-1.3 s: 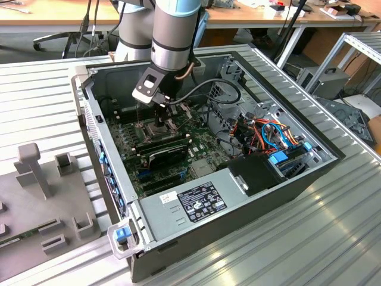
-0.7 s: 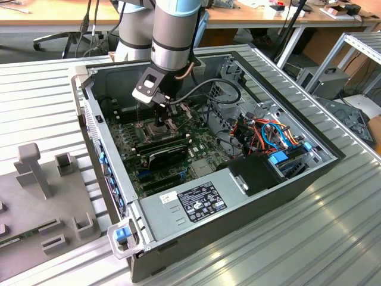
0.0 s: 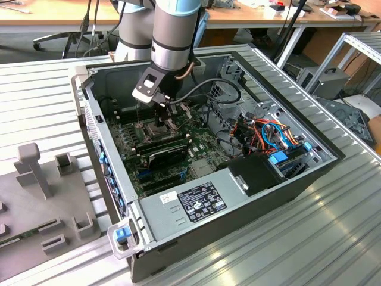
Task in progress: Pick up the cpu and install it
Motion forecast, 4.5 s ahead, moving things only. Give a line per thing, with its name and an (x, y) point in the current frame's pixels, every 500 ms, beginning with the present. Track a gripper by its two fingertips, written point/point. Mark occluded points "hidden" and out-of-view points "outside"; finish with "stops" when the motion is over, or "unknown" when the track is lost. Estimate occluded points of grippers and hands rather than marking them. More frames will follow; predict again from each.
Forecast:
gripper: (160, 124)/(160, 124) (160, 123)/(160, 123) (161, 121)/(161, 121) (160, 120)/(160, 120) (160, 120)/(159, 120) (160, 120)/(159, 120) (160, 119)/(160, 119) (160, 118)/(160, 118) (160, 117)/(160, 117) (160, 114)/(160, 114)

